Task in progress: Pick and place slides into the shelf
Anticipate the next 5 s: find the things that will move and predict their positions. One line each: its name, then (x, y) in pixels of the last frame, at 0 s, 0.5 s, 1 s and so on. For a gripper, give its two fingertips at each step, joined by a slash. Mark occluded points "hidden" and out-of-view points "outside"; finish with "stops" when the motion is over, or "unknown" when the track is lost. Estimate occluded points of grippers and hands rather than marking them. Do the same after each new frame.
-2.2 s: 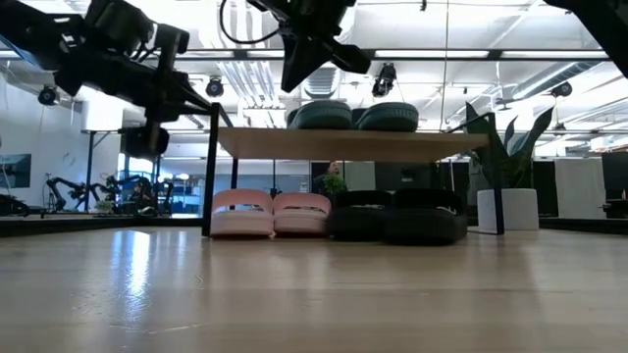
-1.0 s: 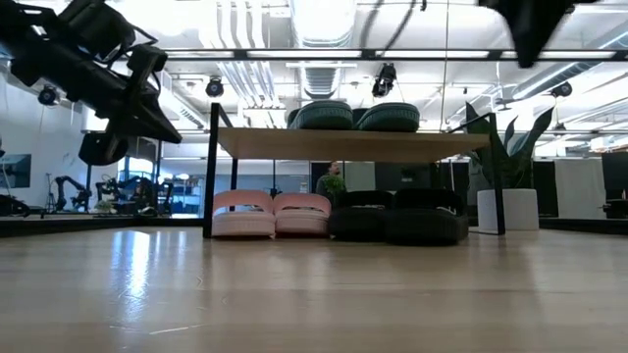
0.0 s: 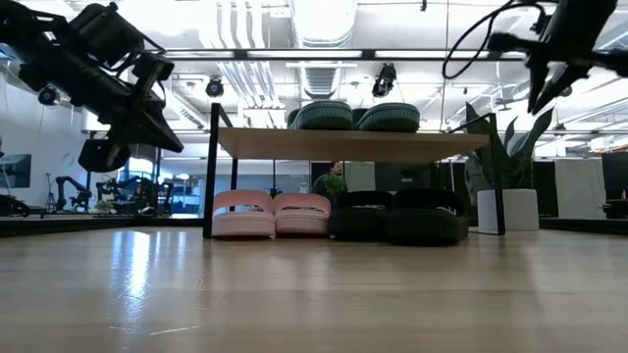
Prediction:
wooden shelf with black metal frame: (353, 157) (349, 157) (346, 157) (342, 157) stops
green slide: (321, 116) (317, 116) (314, 116) (310, 115) (305, 114) stops
green slide: (386, 118) (382, 118) (378, 118) (374, 117) (370, 114) stops
robot's left gripper: (179, 148)/(179, 148) (180, 147)/(180, 147) (180, 147)/(180, 147) (180, 147)/(180, 147) (180, 147)/(180, 147) (181, 146)/(181, 146) (181, 145)/(181, 145) (181, 122)/(181, 122) (180, 124)/(180, 124) (181, 128)/(181, 128) (182, 130)/(182, 130)
robot's right gripper: (528, 114)/(529, 114) (502, 122)/(502, 122) (489, 133)/(490, 133) (486, 139)/(486, 139) (497, 136)/(497, 136) (542, 105)/(543, 105) (514, 156)/(515, 157) (467, 198)/(468, 198) (481, 124)/(482, 124) (471, 87)/(472, 88) (426, 178)/(427, 178)

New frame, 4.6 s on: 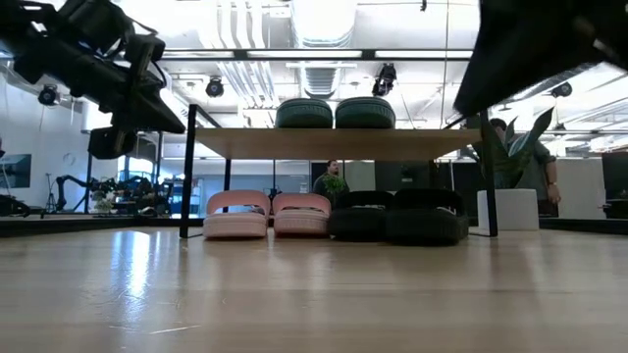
robot's left gripper: (182, 129)/(182, 129) (182, 130)/(182, 130) (182, 130)/(182, 130) (182, 130)/(182, 130) (181, 138)/(181, 138) (183, 134)/(183, 134) (182, 129)/(182, 129) (181, 131)/(181, 131) (181, 132)/(181, 132) (180, 133)/(180, 133) (143, 170)/(143, 170)
robot's right gripper: (463, 109)/(464, 109) (418, 193)/(418, 193) (391, 215)/(392, 215) (437, 223)/(437, 223) (430, 217)/(430, 216) (412, 193)/(413, 193) (382, 221)/(382, 221) (346, 224)/(347, 224) (354, 224)/(354, 223) (345, 214)/(346, 214) (283, 169)/(284, 169)

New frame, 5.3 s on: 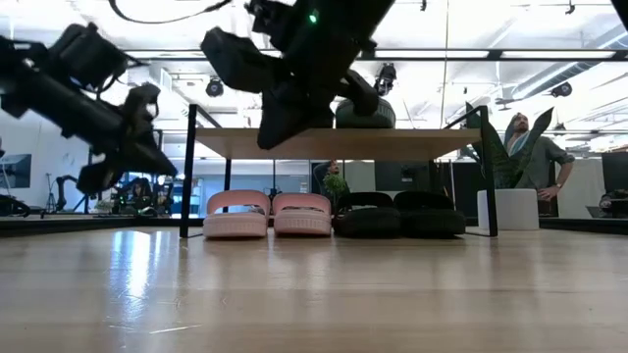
robot's left gripper: (172, 172)/(172, 172) (189, 194)/(189, 194) (205, 218)/(205, 218) (213, 211)/(213, 211) (194, 210)/(194, 210) (202, 157)/(202, 157) (203, 98)/(203, 98) (191, 66)/(191, 66) (168, 23)/(168, 23) (168, 29)/(168, 29) outside
robot's right gripper: (265, 144)/(265, 144) (252, 134)/(253, 135) (239, 156)/(240, 156) (242, 167)/(243, 167) (241, 167)/(242, 167) (239, 186)/(239, 186) (217, 218)/(217, 219) (227, 220)/(228, 220) (231, 224)/(232, 224) (199, 159)/(200, 159) (201, 10)/(201, 10)

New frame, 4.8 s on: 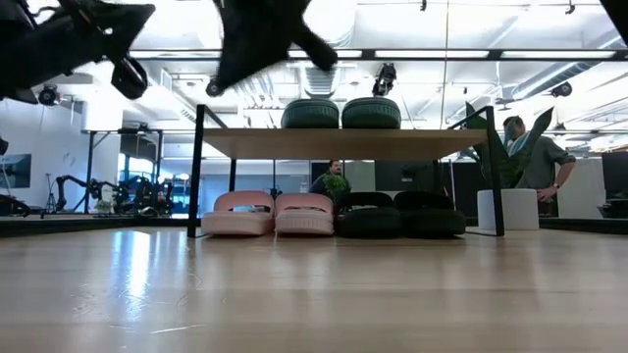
robot's left gripper: (165, 21)/(165, 21) outside outside outside outside (142, 3)/(142, 3) (138, 23)/(138, 23) (135, 30)/(135, 30) outside outside outside
robot's right gripper: (224, 89)/(225, 89) outside outside outside outside outside outside (522, 10)/(522, 11) (516, 15)/(515, 15) (506, 21)/(506, 21) (503, 18)/(503, 18)

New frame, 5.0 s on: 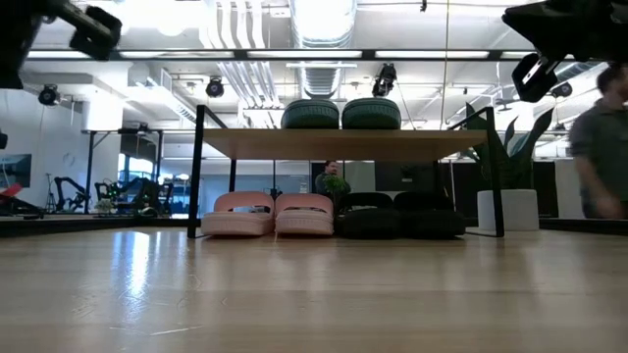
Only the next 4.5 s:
robot's left gripper: outside (116, 24)/(116, 24) (152, 85)/(152, 85) (159, 105)/(159, 105) (159, 102)/(159, 102) (162, 104)/(162, 104) stops
robot's right gripper: (503, 18)/(503, 18) (503, 16)/(502, 17) (492, 52)/(492, 52) (494, 78)/(493, 78) (498, 89)/(498, 89) (494, 90)/(494, 91) stops

